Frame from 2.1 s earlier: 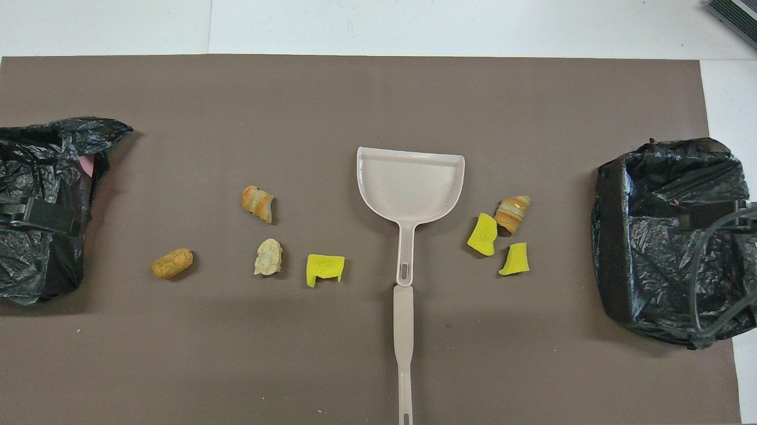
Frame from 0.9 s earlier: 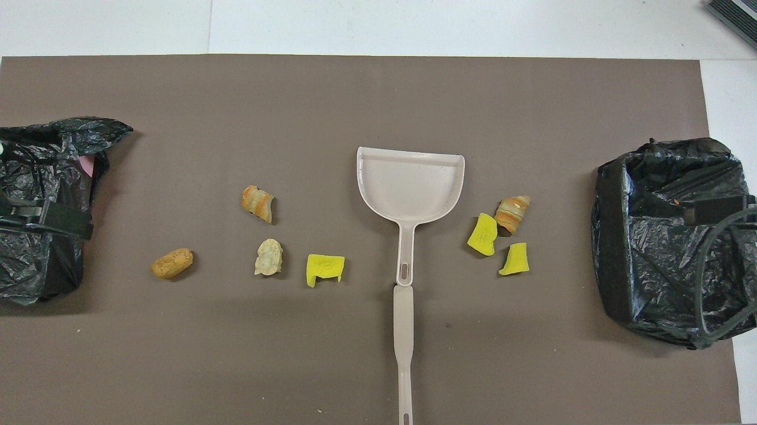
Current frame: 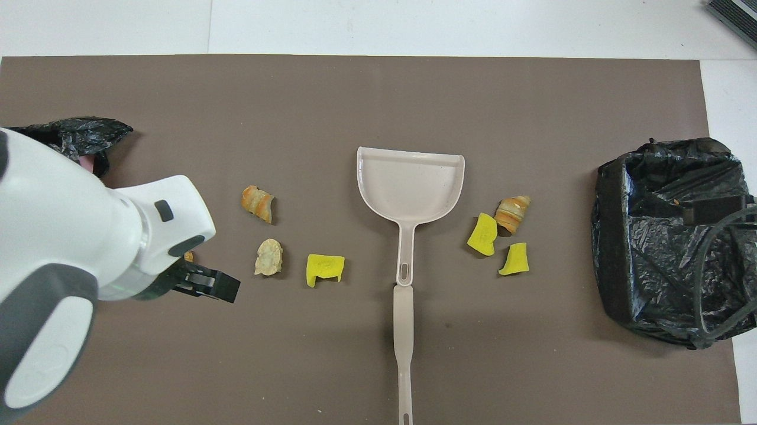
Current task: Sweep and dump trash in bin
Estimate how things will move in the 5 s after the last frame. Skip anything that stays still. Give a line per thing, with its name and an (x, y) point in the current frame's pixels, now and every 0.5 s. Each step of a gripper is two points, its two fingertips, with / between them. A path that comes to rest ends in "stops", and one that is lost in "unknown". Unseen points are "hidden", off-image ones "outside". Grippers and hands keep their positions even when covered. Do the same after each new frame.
beige hand brush: (403, 354) (403, 354) (403, 354) (403, 354) (403, 354) (403, 354) (403, 354) (404, 354) (399, 354) (355, 341) (270, 315)
robot's left gripper: (225, 291)/(163, 275) (316, 328)/(258, 315) (371, 351)/(318, 341) (407, 363)/(359, 355) (416, 372)/(370, 363) (425, 390)/(379, 380) (420, 387)/(376, 378) (421, 383)/(385, 375) (404, 380)/(392, 378) (365, 372)/(352, 371) (292, 351)/(278, 353)
robot's right gripper: outside/(689, 216) outside/(689, 216) outside/(688, 217) outside/(688, 218) outside/(688, 218) outside/(690, 219) outside/(691, 219) outside/(692, 220) outside/(693, 220) (753, 220)/(683, 220) (582, 215)/(520, 211)

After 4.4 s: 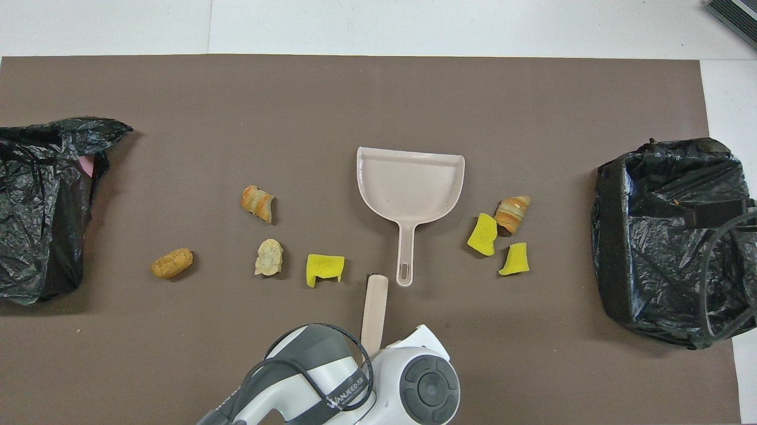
beige dustpan: (409, 201) (409, 201) (409, 201) (409, 201) (409, 201) (411, 201) (412, 200) (422, 209) (414, 253) (402, 269) (398, 273)
beige hand brush: (370, 346) (285, 320) (200, 293) (156, 286) (127, 291) (142, 288) (184, 287) (225, 294) (256, 303) (270, 305) (306, 310)
brown nugget: (173, 263) hidden hidden hidden (173, 263) (182, 262) (216, 260) (250, 256) (278, 261) (293, 264) (333, 271)
pale pastry piece: (269, 257) (269, 257) (269, 257) (269, 257) (269, 257) (269, 257) (269, 257) (274, 257) (297, 257) (310, 261) (353, 269)
notched yellow sponge piece: (324, 269) (324, 269) (324, 269) (324, 269) (324, 269) (324, 269) (324, 269) (324, 269) (326, 270) (334, 272) (385, 267)
robot's left gripper: (373, 374)/(360, 373) (304, 358)/(290, 360) (212, 317)/(197, 319) (141, 307)/(127, 307) (127, 317)/(115, 316) (148, 313)/(135, 313) (191, 310)/(178, 310) (235, 316)/(222, 316) (263, 325)/(251, 325) (277, 327)/(265, 327) (308, 332)/(297, 330)
robot's right gripper: outside/(690, 220) (617, 215)/(553, 213) (473, 227)/(423, 222) (446, 254)/(401, 251) (427, 258)/(384, 255) (422, 248)/(400, 246) (424, 245)/(409, 245) (473, 253)/(459, 262) (474, 271)/(468, 286) (457, 276)/(454, 291) (453, 276)/(450, 291)

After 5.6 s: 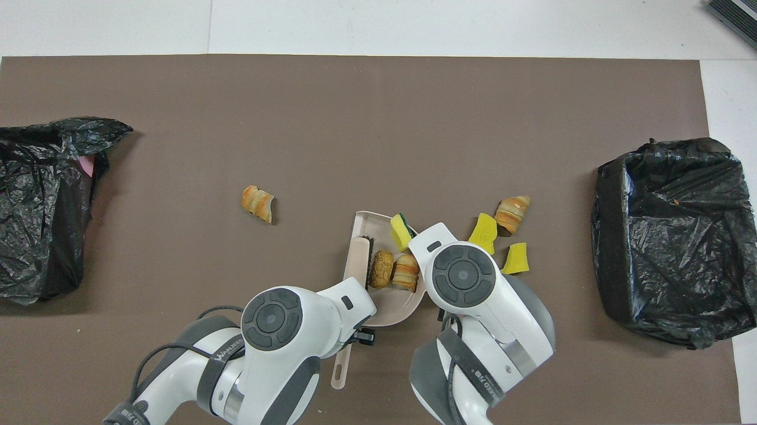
beige dustpan: (396, 273) (396, 273) (396, 273) (396, 273) (396, 273) (396, 273) (396, 273) (398, 272) (445, 248) (553, 215) (679, 210)
beige hand brush: (351, 308) (287, 264) (234, 216) (218, 207) (234, 234) (297, 283) (337, 319) (301, 295) (301, 308) (333, 342) (358, 359)
brown nugget: (381, 269) (381, 269) (381, 269) (381, 269) (381, 269) (381, 269) (383, 273) (381, 274) (425, 251) (531, 220) (662, 220)
pale pastry piece: (406, 273) (406, 273) (406, 273) (406, 273) (406, 273) (406, 273) (406, 273) (408, 272) (456, 252) (564, 224) (693, 221)
notched yellow sponge piece: (401, 231) (389, 230) (389, 230) (389, 230) (389, 230) (389, 230) (389, 230) (391, 229) (437, 203) (550, 169) (680, 167)
striped croissant piece: (258, 203) (258, 203) (258, 203) (263, 207) (277, 219) (336, 265) (374, 307) (365, 303) (402, 277) (501, 244) (627, 242)
robot's left gripper: (357, 332)/(345, 330) (291, 288)/(279, 286) (226, 241)/(213, 237) (200, 216)/(189, 211) (231, 259)/(221, 254) (300, 314)/(289, 310) (342, 346)/(330, 342) (310, 323)/(298, 321) (303, 328)/(289, 330) (347, 364)/(334, 366) (370, 393)/(357, 394)
robot's right gripper: (452, 277)/(449, 291) (452, 277)/(449, 292) (452, 277)/(449, 292) (452, 277)/(449, 292) (452, 277)/(449, 292) (452, 277)/(449, 292) (452, 277)/(449, 292) (453, 277)/(450, 292) (505, 266)/(500, 282) (630, 238)/(622, 255) outside

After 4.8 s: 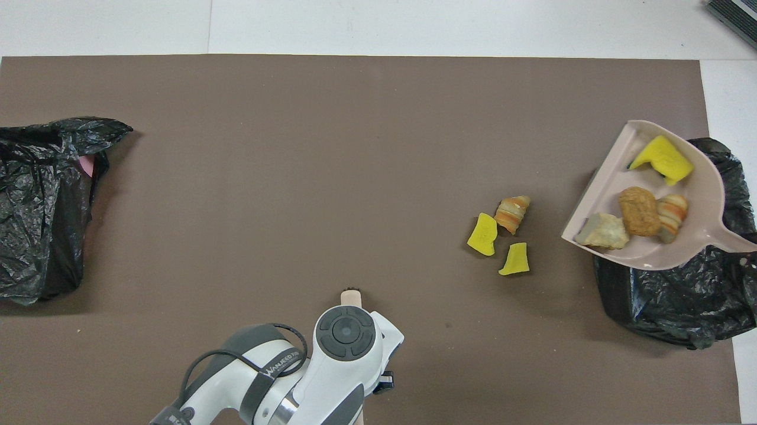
beige dustpan: (660, 203) (721, 227) (723, 235) (726, 242) (726, 262) (675, 256) (573, 215) (447, 185) (360, 174) (349, 168) (349, 168)
brown nugget: (639, 211) (714, 240) (659, 238) (645, 238) (645, 238) hidden (645, 238) stops
pale pastry piece: (671, 217) (741, 229) (690, 235) (668, 237) (666, 236) hidden (666, 236) stops
notched yellow sponge piece: (661, 158) (722, 186) (699, 204) (679, 213) (654, 194) (649, 189) stops
striped croissant piece: (603, 231) (680, 265) (651, 272) (644, 273) (645, 273) hidden (645, 273) stops
robot's left gripper: (362, 388)/(349, 389) (377, 388)/(353, 390) (352, 322)/(305, 331) (280, 253)/(228, 254) (181, 206)/(127, 202) (108, 194)/(50, 193) (89, 198)/(26, 197) (87, 207)/(23, 205) (86, 215)/(20, 213) (89, 217)/(23, 214) (96, 217)/(31, 213)
robot's right gripper: (743, 240)/(733, 256) outside outside outside outside outside (647, 261)/(632, 275) (470, 239)/(453, 243) (368, 222)/(353, 222) (356, 214)/(337, 213) (383, 242)/(335, 240)

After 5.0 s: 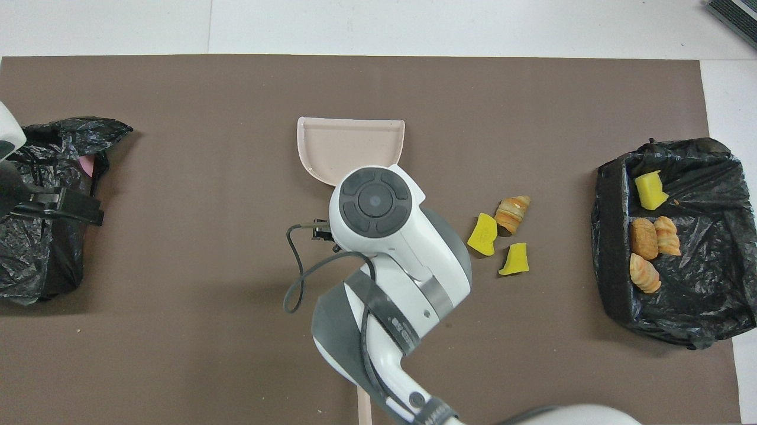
beige dustpan: (349, 168) (349, 168) (349, 168) (349, 168) (349, 168) (349, 168) (350, 167) (340, 161) (321, 149) (307, 169) (314, 197)
beige hand brush: (361, 362) (361, 362) (361, 362) (361, 362) (361, 362) (368, 360) (373, 358) (415, 336) (487, 298) (558, 265) (549, 259)
robot's left gripper: (96, 217)/(31, 214) (136, 209)/(76, 202) (217, 203)/(167, 189) (291, 207)/(248, 192) (342, 215)/(298, 205) (367, 215)/(324, 211) (353, 208)/(337, 207) (338, 201)/(324, 197) (287, 189)/(274, 180) (250, 195)/(243, 182) (257, 211)/(254, 197)
robot's right gripper: (383, 240)/(334, 238) (398, 353)/(346, 356) (389, 391)/(342, 394) (392, 411)/(347, 413) (387, 410)/(350, 412) (376, 404)/(364, 404) (378, 403)/(365, 403) (403, 400)/(390, 401) (486, 347)/(472, 346) (580, 300)/(566, 302) (569, 290)/(557, 294)

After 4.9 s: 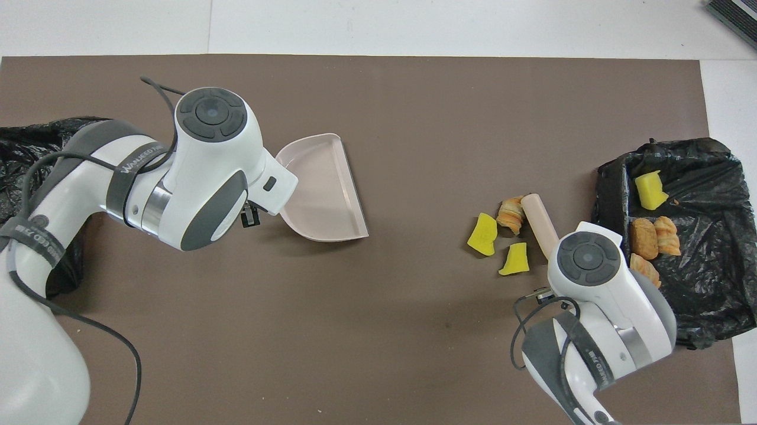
beige dustpan: (309, 192) (341, 223) (360, 230) (370, 233) (362, 224) (338, 200) (298, 179) (231, 175) (153, 180) (76, 190) (23, 197)
beige hand brush: (557, 257) (507, 264) (449, 257) (451, 246) (501, 250) (486, 293) (427, 335) (398, 345) stops
striped croissant piece: (511, 215) (470, 214) (419, 211) (398, 210) (392, 202) (371, 180) (333, 159) (269, 155) (194, 161) (121, 170) (48, 176)
yellow sponge piece: (483, 234) (460, 241) (408, 243) (386, 244) (378, 236) (355, 214) (314, 195) (245, 190) (167, 196) (91, 205) (21, 215)
small yellow sponge piece: (515, 260) (488, 264) (432, 266) (411, 264) (403, 255) (378, 236) (333, 218) (261, 215) (180, 222) (104, 232) (32, 241)
robot's left gripper: (251, 207)/(247, 193) (287, 238)/(284, 223) (313, 254)/(310, 239) (321, 253)/(317, 239) (319, 247)/(316, 232) (281, 211)/(280, 197) (237, 191)/(236, 175) (165, 181)/(166, 166) (78, 184)/(81, 168) outside outside
robot's right gripper: (577, 289)/(564, 293) (521, 297)/(509, 300) (440, 306)/(429, 307) (432, 287)/(421, 288) (525, 286)/(511, 287) (508, 334)/(493, 335) (435, 386)/(422, 387) (399, 386)/(387, 386) (405, 383)/(382, 383) (430, 339)/(383, 333) (491, 289)/(440, 279)

